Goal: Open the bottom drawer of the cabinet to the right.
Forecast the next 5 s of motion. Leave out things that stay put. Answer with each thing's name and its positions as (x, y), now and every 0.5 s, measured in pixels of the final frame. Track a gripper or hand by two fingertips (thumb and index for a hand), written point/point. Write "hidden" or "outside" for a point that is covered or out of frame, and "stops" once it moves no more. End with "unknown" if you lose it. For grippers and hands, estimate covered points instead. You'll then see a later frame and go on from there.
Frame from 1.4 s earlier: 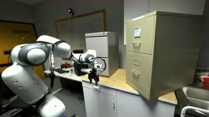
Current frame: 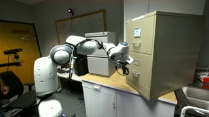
beige filing cabinet drawer: (138, 69) (138, 69) (138, 69) (138, 69) (138, 69) (138, 69) (138, 69) (138, 69) (137, 69) (135, 70) (133, 71)
human hand: (7, 92)/(6, 94) (9, 92)/(7, 94) (10, 92)/(8, 95) (11, 93)/(9, 95) (11, 93)/(9, 96) (8, 94)/(6, 97) outside outside outside outside outside
gripper: (124, 74)/(123, 68) (131, 76)/(132, 70) (132, 79)/(134, 73) (133, 77)/(134, 73) (134, 74)/(134, 73) (134, 74)/(134, 73) (134, 74)/(134, 73) (134, 75)/(134, 72) (132, 75)/(132, 72) (128, 76)/(128, 73) (123, 77)/(123, 74)

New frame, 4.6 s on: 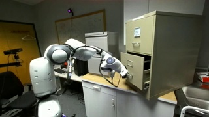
beige filing cabinet drawer: (135, 71) (132, 71) (129, 72) (127, 73) (126, 74) (125, 74) (124, 74) (124, 74) (122, 75) (121, 76) (120, 76)
gripper: (127, 76)/(127, 73) (121, 77)/(122, 75) (114, 79)/(115, 76) (107, 81)/(108, 78) (106, 81)/(108, 78) (105, 81)/(107, 78) (105, 86)/(109, 78) (100, 87)/(105, 80) (94, 90)/(100, 83) (97, 92)/(102, 85) (97, 92)/(102, 85)

